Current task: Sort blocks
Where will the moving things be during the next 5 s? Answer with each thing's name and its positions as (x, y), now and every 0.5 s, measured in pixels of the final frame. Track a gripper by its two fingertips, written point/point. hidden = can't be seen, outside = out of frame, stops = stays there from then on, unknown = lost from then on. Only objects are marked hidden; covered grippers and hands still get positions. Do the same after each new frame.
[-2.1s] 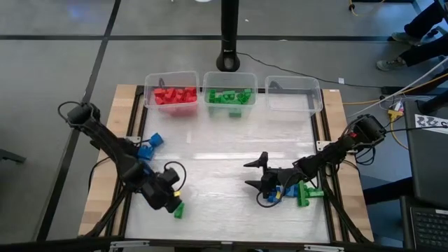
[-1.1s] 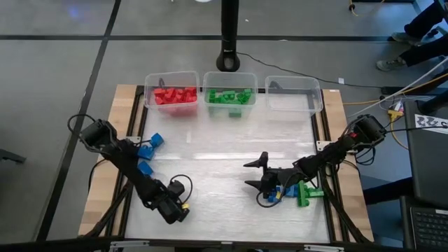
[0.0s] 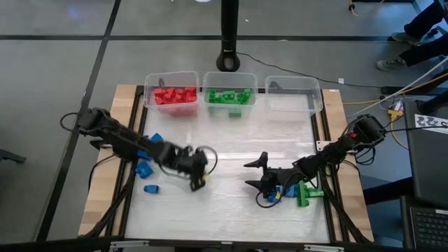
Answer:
small green block: hidden (219, 101) (218, 83) (221, 109) stops
robot's left gripper: (202, 170)/(203, 175) (222, 101)/(225, 106) (217, 80)/(221, 85) (216, 78)/(222, 85) (213, 101)/(217, 111) (208, 132)/(209, 142) stops
robot's right gripper: (245, 182)/(244, 167) (245, 182)/(244, 167) (245, 182)/(244, 166) (245, 182)/(244, 167) (244, 186)/(242, 170) (267, 181)/(261, 165) (301, 190)/(298, 173) (300, 197)/(301, 181) (297, 193)/(306, 181) stops

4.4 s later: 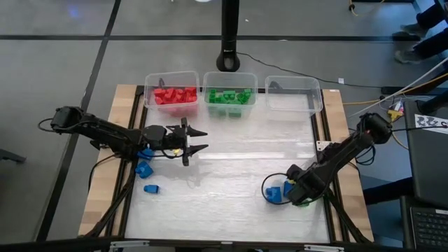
long green block: (302, 194) hidden hidden hidden hidden hidden (265, 85) (251, 88) (237, 98) (234, 104) (234, 104)
robot's right gripper: (298, 192)/(307, 179) (297, 193)/(307, 182) (297, 190)/(302, 183) (296, 187)/(301, 180) (291, 169)/(295, 161) (280, 128)/(284, 120) (279, 97)/(283, 89) (244, 84)/(249, 76) (241, 93)/(245, 79) (270, 148)/(269, 132) (298, 191)/(299, 175)

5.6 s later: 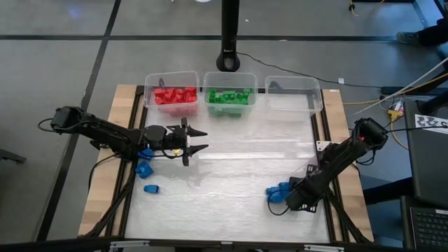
green block: hidden hidden hidden hidden hidden hidden hidden (233, 90) (223, 94) (218, 94) (218, 94)
robot's right gripper: (311, 198)/(313, 183) (310, 197)/(313, 183) (311, 197)/(312, 185) (311, 195)/(311, 187) (299, 206)/(299, 198) (261, 171)/(258, 162) (241, 109)/(241, 101) (234, 85)/(237, 76) (235, 101)/(237, 85) (266, 157)/(261, 140) (280, 180)/(278, 160)

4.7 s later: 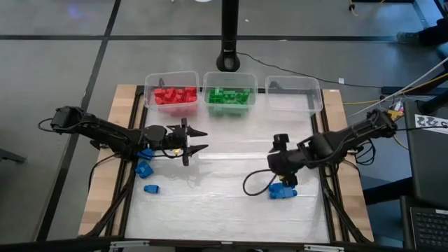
robot's right gripper: (272, 171)/(269, 153) (285, 187)/(283, 167) (285, 197)/(283, 178) (286, 199)/(284, 180) (286, 199)/(283, 180) (285, 198)/(283, 180) (286, 200)/(285, 185) (289, 198)/(287, 183) (292, 194)/(290, 180) (291, 192)/(290, 178) (285, 183)/(285, 169)

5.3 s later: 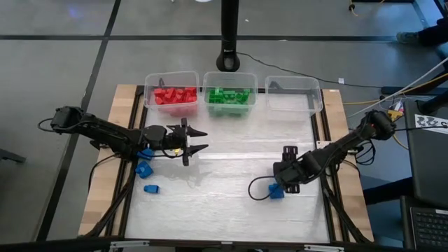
robot's right gripper: (282, 177)/(282, 163) (279, 162)/(279, 148) (280, 121)/(285, 107) (287, 99)/(295, 86) (288, 99)/(296, 85) (272, 134)/(274, 118) (274, 166)/(271, 148) (270, 179)/(265, 160) (278, 198)/(270, 180) stops

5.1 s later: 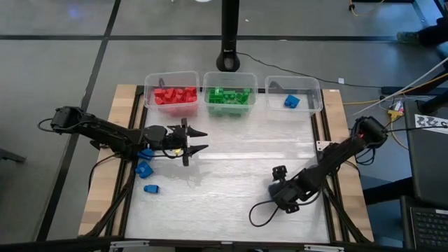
blue block: hidden hidden (272, 186) hidden hidden hidden (281, 99) stops
robot's left gripper: (207, 135)/(208, 145) (207, 135)/(208, 145) (207, 135)/(208, 145) (207, 135)/(208, 145) (207, 135)/(208, 145) (207, 135)/(208, 145) (207, 135)/(208, 145) (205, 137)/(206, 147) (170, 129)/(177, 135) (154, 130)/(162, 136) (157, 140)/(163, 146)
robot's right gripper: (278, 200)/(273, 182) (280, 200)/(275, 183) (277, 195)/(274, 181) (276, 155)/(275, 141) (288, 107)/(293, 94) (291, 97)/(298, 81) (282, 109)/(288, 92) (251, 146)/(251, 127) (251, 153)/(253, 135) (251, 152)/(253, 134) (249, 155)/(249, 138)

